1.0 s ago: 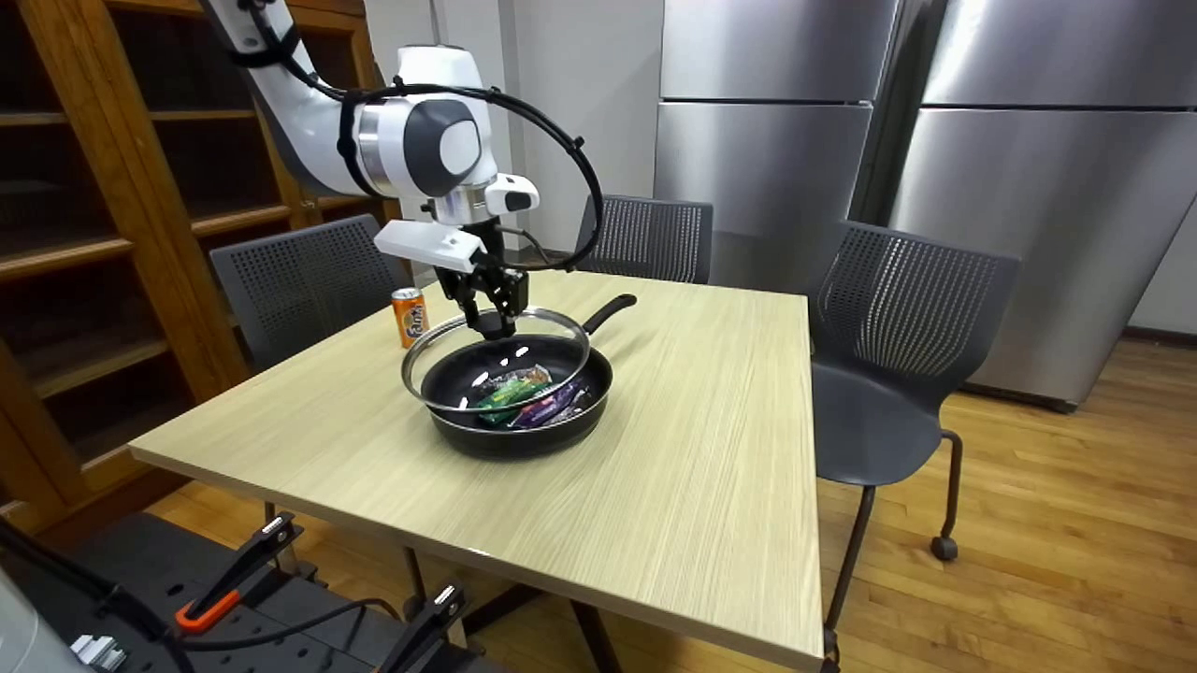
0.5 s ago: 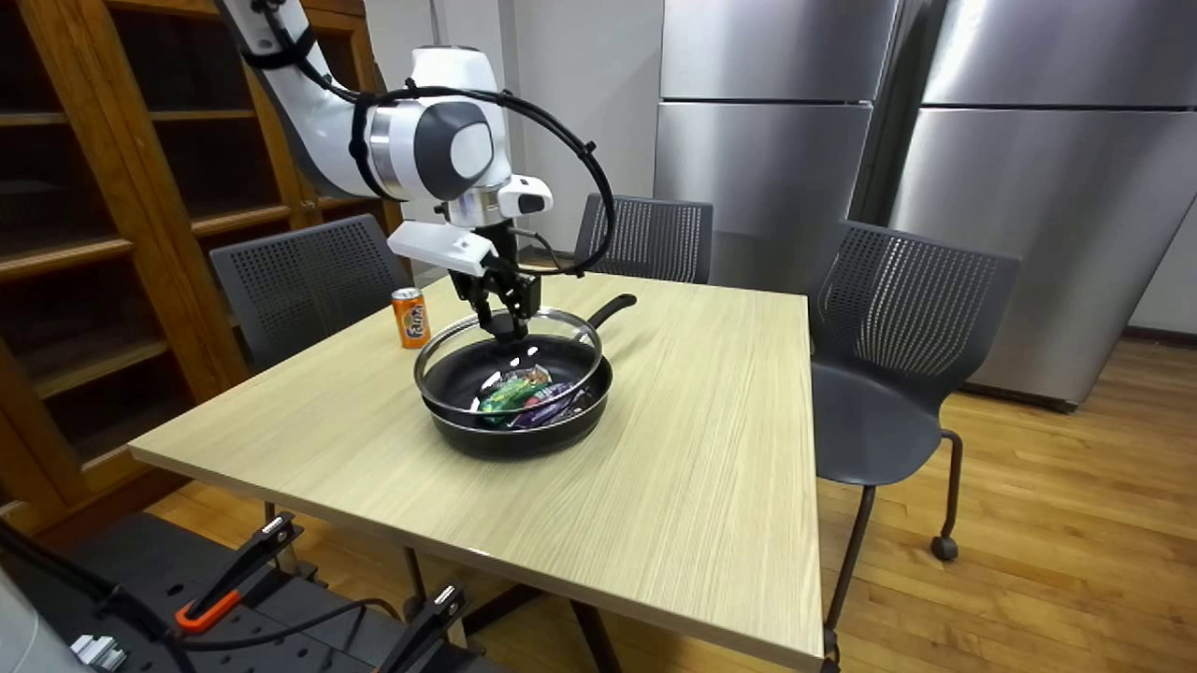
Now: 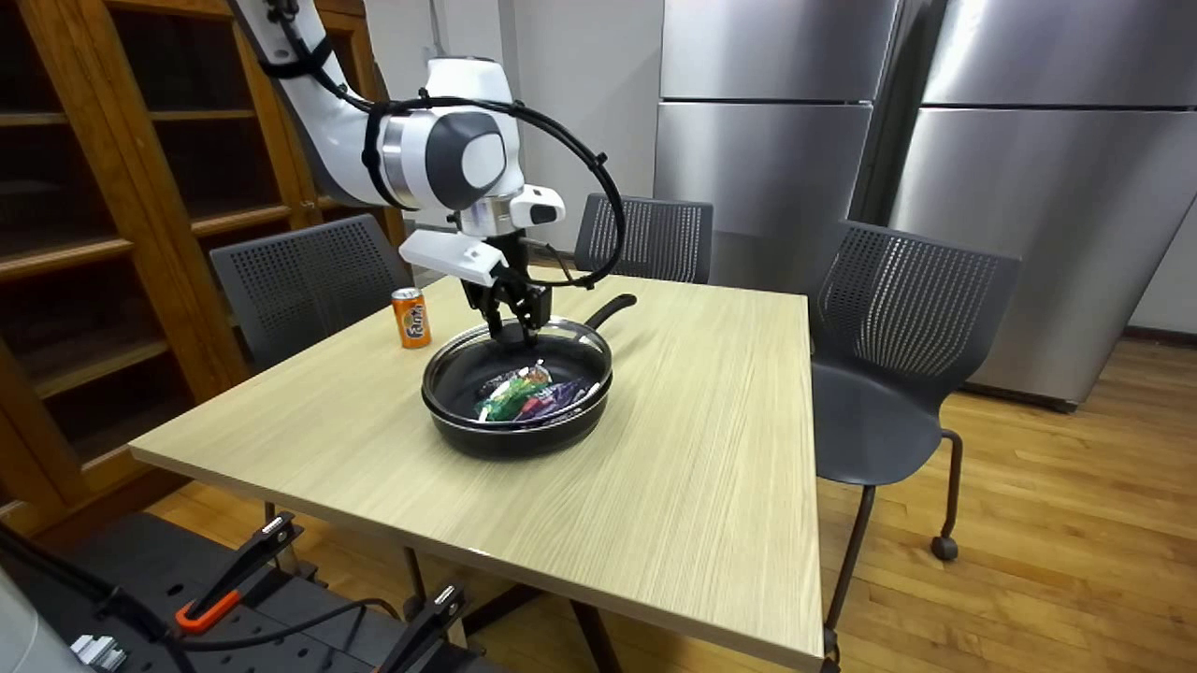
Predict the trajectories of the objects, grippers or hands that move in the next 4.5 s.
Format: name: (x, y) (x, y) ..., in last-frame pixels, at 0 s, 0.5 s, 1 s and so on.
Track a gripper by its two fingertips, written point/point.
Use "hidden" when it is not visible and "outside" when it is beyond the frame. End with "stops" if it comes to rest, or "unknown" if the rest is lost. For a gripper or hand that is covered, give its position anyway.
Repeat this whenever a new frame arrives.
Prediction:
gripper: (530, 346)/(498, 337) (531, 351)/(499, 341) (532, 353)/(500, 343) (543, 344)/(496, 331) (555, 329)/(507, 316) (555, 304)/(504, 293) stops

